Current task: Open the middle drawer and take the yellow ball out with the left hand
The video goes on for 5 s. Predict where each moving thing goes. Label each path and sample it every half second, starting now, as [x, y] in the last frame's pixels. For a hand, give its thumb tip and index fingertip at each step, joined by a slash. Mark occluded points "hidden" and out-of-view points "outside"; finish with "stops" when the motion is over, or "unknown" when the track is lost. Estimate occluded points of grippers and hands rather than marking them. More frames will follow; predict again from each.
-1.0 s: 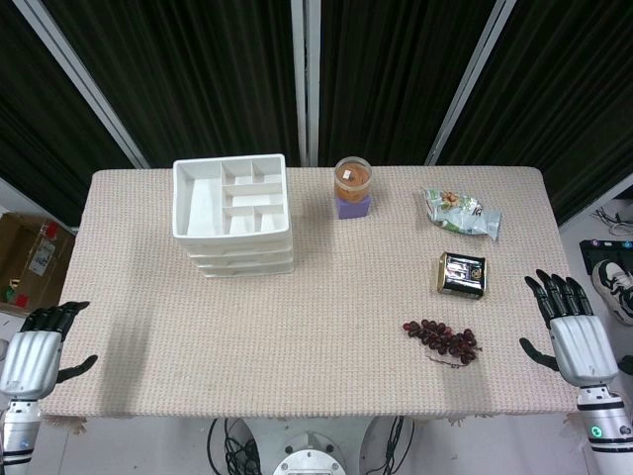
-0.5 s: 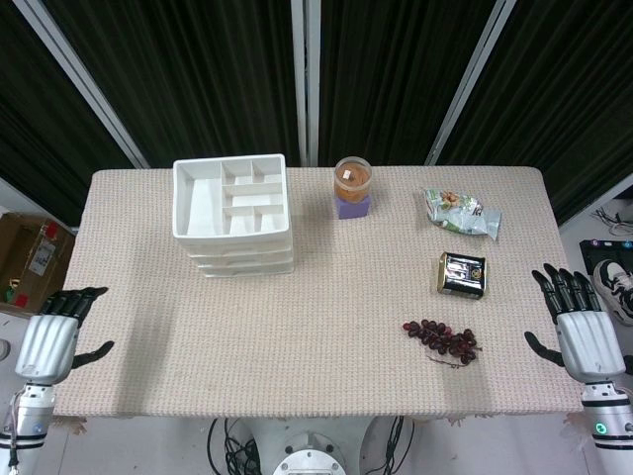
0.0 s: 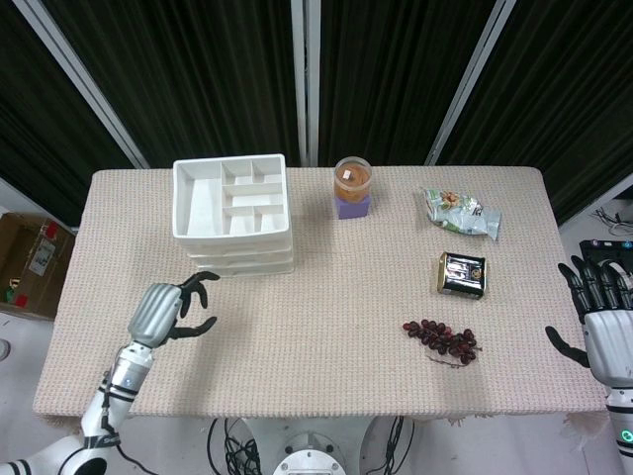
translucent plastic drawer: [238, 233] [238, 233] [238, 233] [238, 232] [237, 232] [237, 234] [237, 234] [237, 234] [237, 234] [237, 238] [236, 254]
left robot hand: [216, 319]/[219, 277] [255, 299]/[248, 256] [253, 287]/[242, 250] [258, 278]/[252, 248] [254, 272]/[251, 248] [248, 288]/[249, 267] [232, 298]/[232, 271] [213, 281]/[214, 250] [218, 275]/[221, 247] [223, 281]/[227, 260] [223, 301]/[227, 283]

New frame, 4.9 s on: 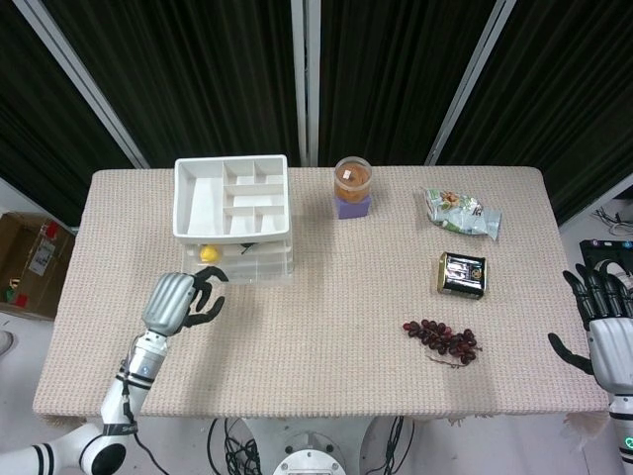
yellow ball: [209, 253] [209, 265] [208, 268] [208, 268] [208, 268] [208, 269] [208, 270] [219, 280] [264, 332] hidden [318, 309]
translucent plastic drawer: [236, 251] [235, 264] stops
left robot hand: [223, 298]/[226, 280] [224, 314]/[228, 295] [210, 323]/[218, 283] [201, 287]/[206, 268] [204, 280]/[212, 257] [203, 282]/[215, 258] [202, 280]/[213, 260] [218, 287]/[222, 270] [284, 325]/[267, 323] [311, 340]/[294, 338] [322, 321]/[288, 325]
right robot hand: [549, 334]/[564, 271] [550, 334]/[564, 272] [555, 334]/[572, 272] [554, 338]/[571, 276] [560, 342]/[579, 279] [563, 342]/[583, 280] [564, 342]/[584, 280] [565, 342]/[585, 281] [562, 343]/[582, 282] [565, 345]/[586, 284] [567, 345]/[589, 284]

